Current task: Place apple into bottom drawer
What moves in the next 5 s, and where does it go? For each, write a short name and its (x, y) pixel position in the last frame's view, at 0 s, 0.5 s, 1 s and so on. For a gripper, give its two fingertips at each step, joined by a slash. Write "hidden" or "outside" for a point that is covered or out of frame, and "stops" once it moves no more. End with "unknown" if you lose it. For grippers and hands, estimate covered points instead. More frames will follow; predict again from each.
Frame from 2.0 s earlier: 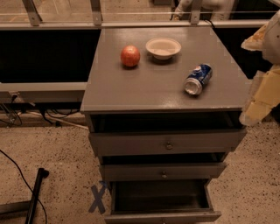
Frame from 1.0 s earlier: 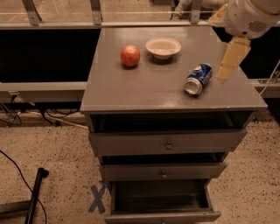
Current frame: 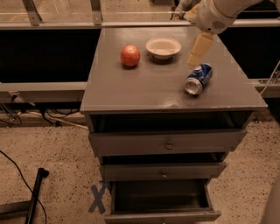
red apple: (130, 56) (130, 56) (130, 56) (130, 56) (130, 56) (130, 56) (129, 57) (129, 58) (130, 55) (131, 51) (132, 43)
robot gripper: (189, 66)/(185, 17) (165, 63)/(167, 15) (146, 62)/(150, 21) (131, 60)/(135, 33) (127, 61)/(130, 39) (125, 64)/(128, 42) (122, 65)/(126, 45) (122, 67)/(125, 46) (124, 65)/(126, 44) (125, 61)/(129, 40) (127, 55)/(128, 32)

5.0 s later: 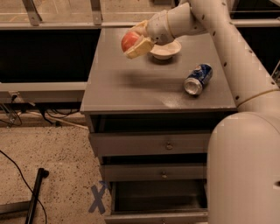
red apple: (132, 43) (143, 47) (163, 66) (181, 86) (188, 97) (191, 127) (199, 179) (200, 198) (199, 199) (184, 197) (171, 203)
robot gripper: (127, 55)/(128, 32) (138, 61)/(139, 35) (159, 81)/(158, 53) (175, 102)/(174, 74) (181, 112)/(180, 84) (183, 141)/(185, 114) (191, 191)/(195, 167) (193, 210)/(196, 186) (192, 211)/(194, 186) (179, 209)/(179, 186) (167, 215)/(167, 193)

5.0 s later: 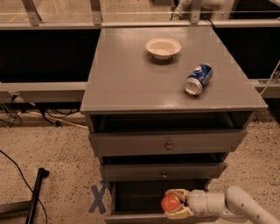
red apple: (171, 203) (169, 210) (168, 210) (172, 206) (176, 204) (176, 200) (176, 196) (175, 195) stops
robot gripper: (167, 215)/(167, 193) (164, 221)/(165, 199) (163, 220)/(165, 199) (166, 214)/(170, 195) (169, 211)/(175, 194) (170, 207)/(175, 190) (170, 202)/(176, 187) (169, 201)/(175, 186) stops

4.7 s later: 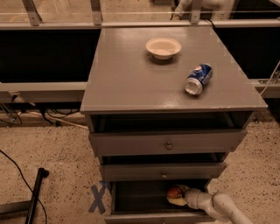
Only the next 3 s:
red apple: (174, 194) (174, 194) (174, 194) (174, 193) (173, 194) (173, 196) (172, 201)
robot gripper: (168, 199)/(174, 185) (168, 199)/(174, 186) (168, 199)/(174, 185) (168, 198)/(175, 184) (167, 199)/(174, 185) (167, 204)/(175, 185) (168, 213)/(180, 184)

